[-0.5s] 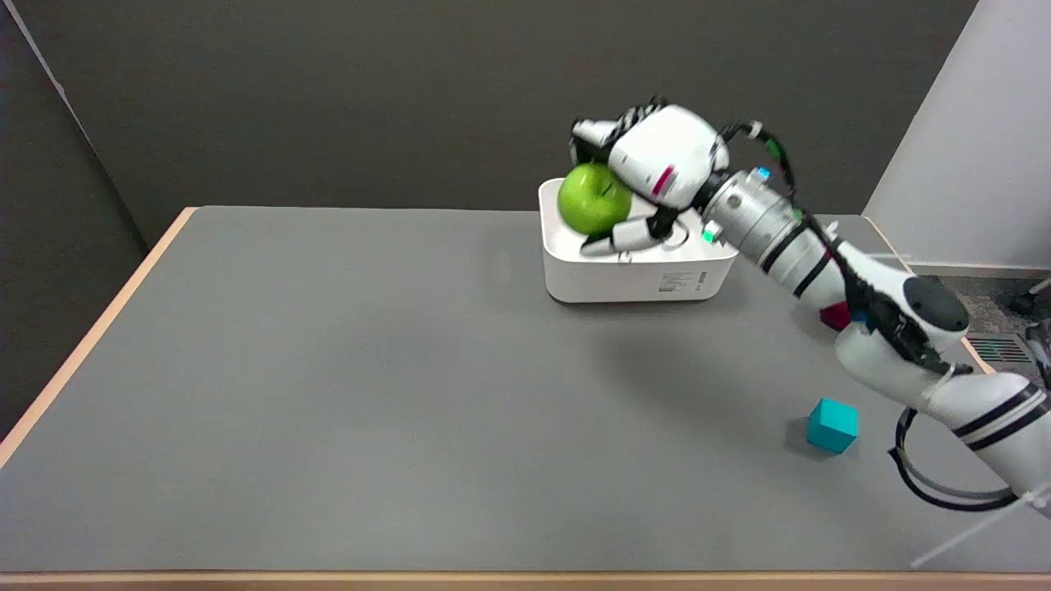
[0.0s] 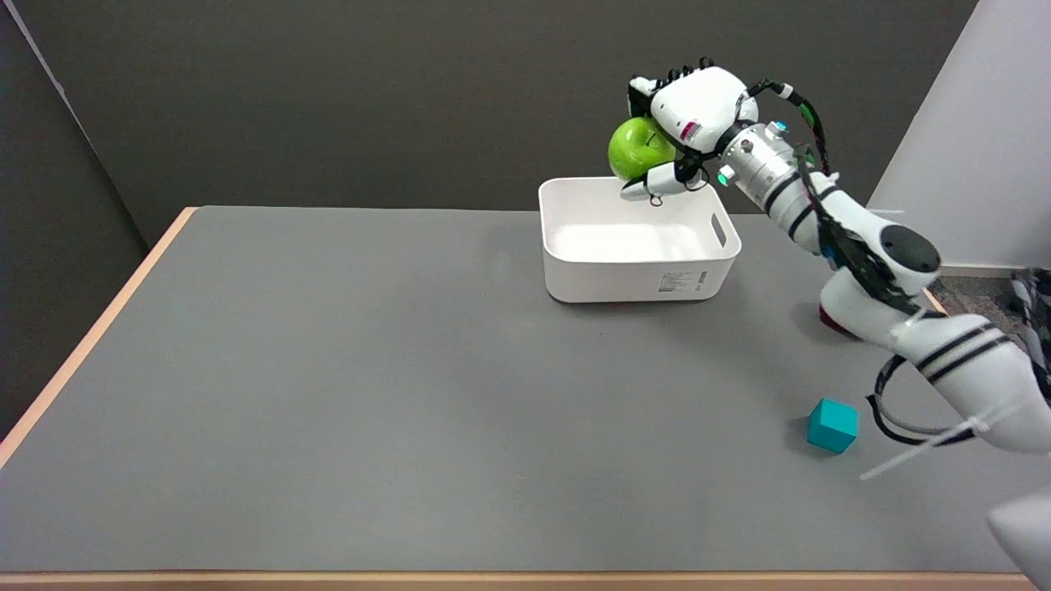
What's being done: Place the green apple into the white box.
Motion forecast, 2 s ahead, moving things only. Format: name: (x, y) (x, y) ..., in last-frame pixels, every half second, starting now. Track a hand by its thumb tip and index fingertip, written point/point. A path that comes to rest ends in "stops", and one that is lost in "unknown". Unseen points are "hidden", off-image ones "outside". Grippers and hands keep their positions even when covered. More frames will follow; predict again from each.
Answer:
green apple: (642, 151) (635, 160) (617, 222) (642, 222) (673, 223)
robot hand: (622, 194)/(634, 117) (622, 195)/(623, 128) (611, 197)/(616, 128) (607, 205)/(613, 130) (601, 197)/(606, 117)

